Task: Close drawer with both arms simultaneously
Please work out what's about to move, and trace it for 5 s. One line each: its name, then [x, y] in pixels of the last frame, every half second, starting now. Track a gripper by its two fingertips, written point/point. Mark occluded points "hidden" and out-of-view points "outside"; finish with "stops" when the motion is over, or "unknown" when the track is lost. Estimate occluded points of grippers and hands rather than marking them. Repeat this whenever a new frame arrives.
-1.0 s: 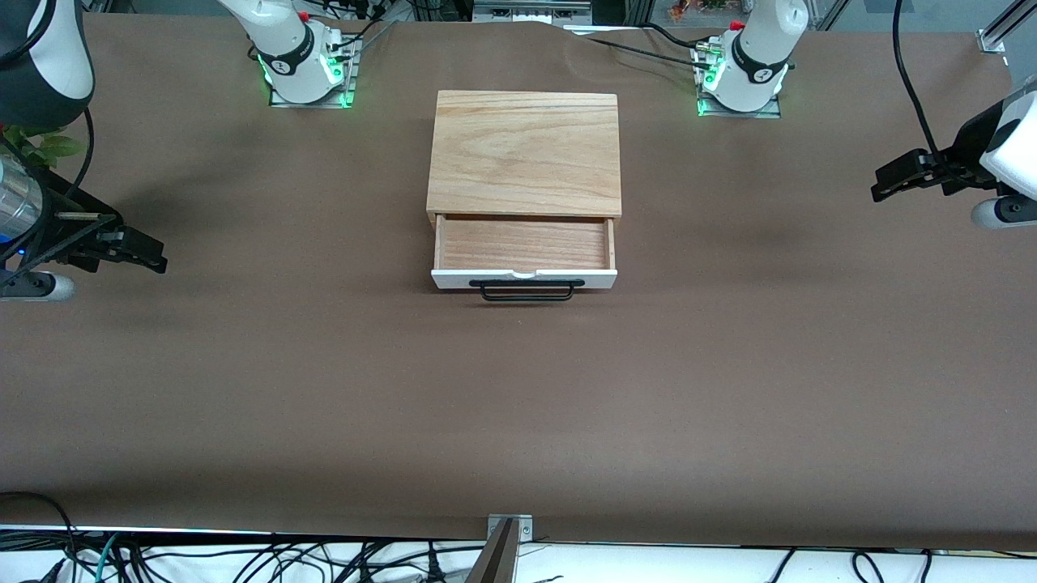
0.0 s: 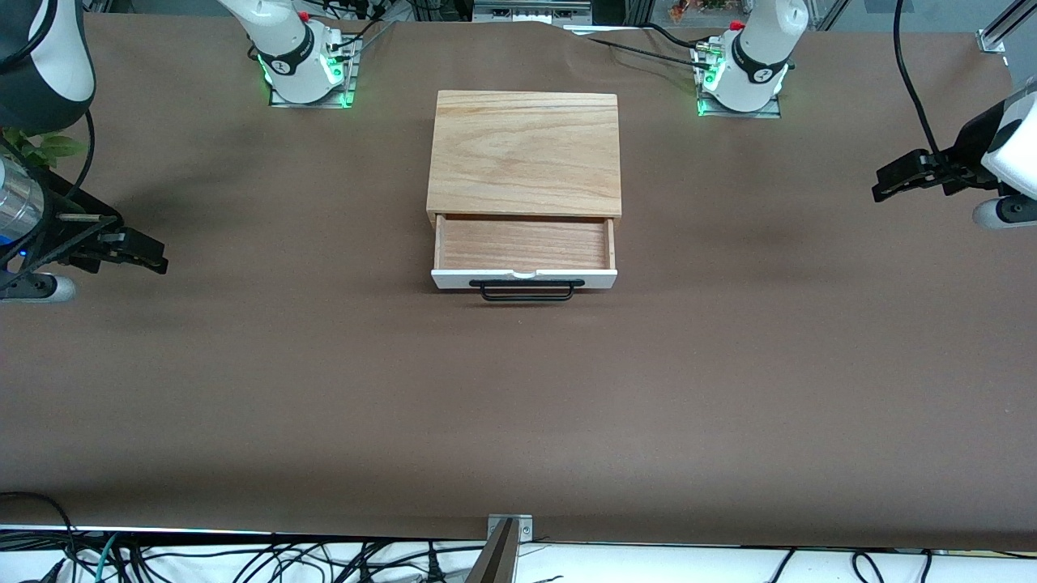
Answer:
robot's left gripper: [877, 195]/[941, 188] [877, 195]/[941, 188] [877, 195]/[942, 188] [877, 195]/[942, 188] [876, 195]/[941, 189] [854, 200]/[914, 195] [836, 220]/[892, 218] [786, 233]/[835, 241] [688, 267]/[729, 278] [594, 286]/[633, 295] [573, 285]/[613, 292]
robot's right gripper: [101, 268]/[163, 268] [101, 268]/[163, 269] [102, 268]/[164, 269] [103, 268]/[164, 269] [114, 273]/[174, 274] [231, 320]/[282, 313] [338, 344]/[387, 333] [396, 327]/[442, 319] [417, 316]/[462, 309] [431, 307]/[475, 299] [431, 295]/[475, 288]

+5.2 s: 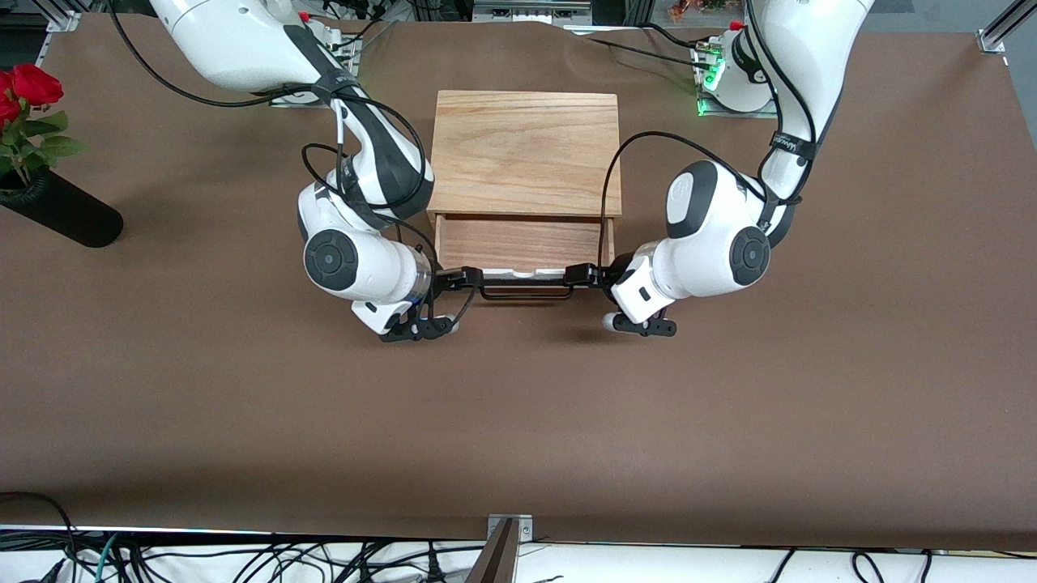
white-fronted wooden drawer with black handle: [525, 243] [525, 236] [525, 221] [525, 201] [525, 192] stops
robot's left gripper: [564, 280]/[603, 287] [561, 275]/[600, 282] [561, 260]/[600, 266] [563, 238]/[602, 244] [564, 224]/[603, 232] [579, 229]/[618, 236] [628, 254]/[667, 258] [717, 251]/[754, 252] [800, 194]/[857, 200] [860, 193]/[929, 192] [861, 208]/[928, 204]
robot's right gripper: [433, 291]/[476, 283] [432, 283]/[475, 275] [433, 267]/[477, 259] [433, 248]/[476, 238] [430, 232]/[473, 223] [431, 236]/[474, 227] [412, 279]/[458, 271] [346, 323]/[396, 321] [271, 348]/[325, 352] [124, 306]/[181, 319] [92, 278]/[155, 282]

